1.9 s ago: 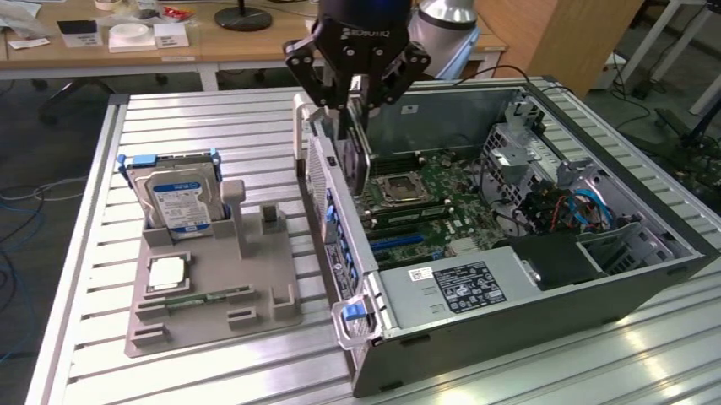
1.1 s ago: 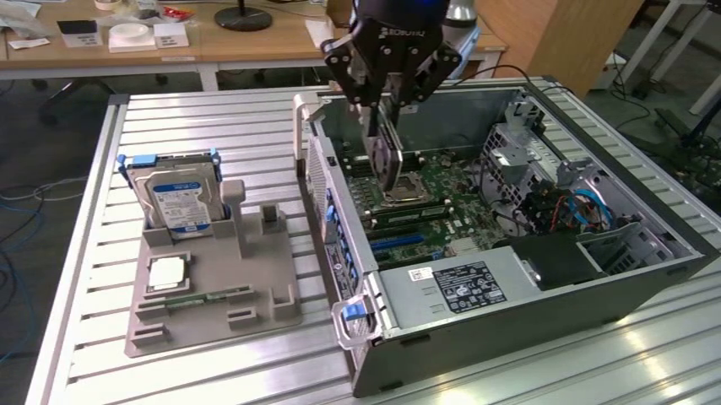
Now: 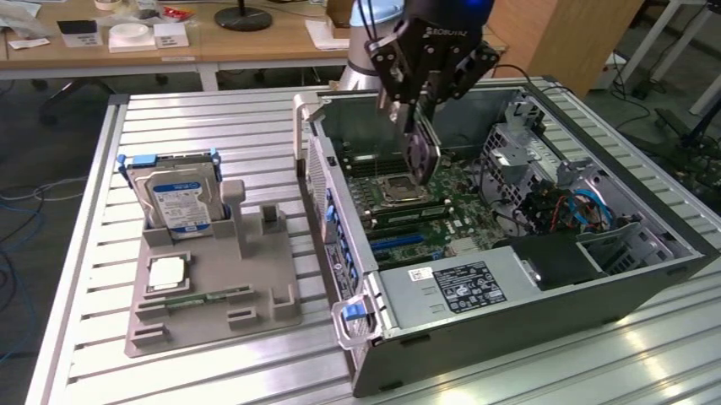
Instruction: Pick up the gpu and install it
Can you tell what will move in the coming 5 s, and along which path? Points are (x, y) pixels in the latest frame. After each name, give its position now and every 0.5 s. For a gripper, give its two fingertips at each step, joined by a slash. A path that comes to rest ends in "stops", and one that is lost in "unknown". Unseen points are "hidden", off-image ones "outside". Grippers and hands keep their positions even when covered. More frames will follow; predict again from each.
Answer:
graphics card: (416, 137) (429, 135) (439, 133) (445, 132) (451, 131) (457, 130) (462, 129) (466, 129) (471, 128) (476, 127) (484, 125)
gripper: (419, 127)/(405, 127) (434, 125)/(420, 126) (447, 123)/(433, 124) (456, 122)/(443, 123) (461, 122)/(448, 123) (461, 122)/(448, 123) (462, 122)/(449, 123) (466, 122)/(454, 122) (474, 121)/(462, 121) (484, 120)/(471, 120) (493, 119)/(481, 120)

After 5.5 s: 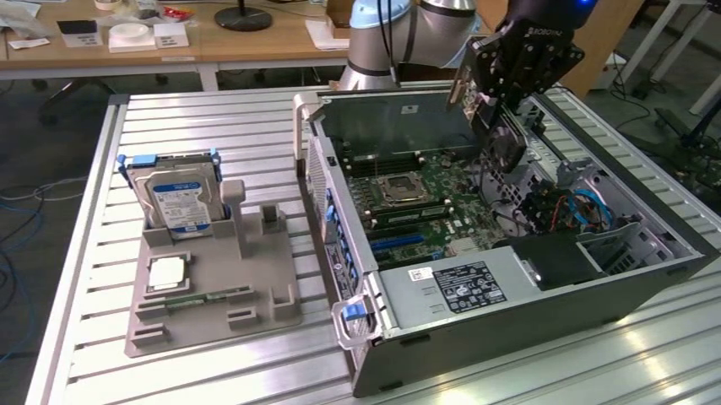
graphics card: (492, 124) (498, 123) (503, 122) (508, 121) (512, 120) (513, 120) (523, 119) (531, 117) (537, 116) stops
gripper: (499, 118)/(487, 119) (500, 118)/(487, 119) (506, 118)/(494, 118) (517, 117)/(505, 117) (520, 116)/(508, 117) (521, 116)/(510, 117) (530, 115)/(519, 116) (541, 114)/(530, 115) (546, 114)/(535, 114) (549, 113)/(538, 114) (553, 113)/(542, 114)

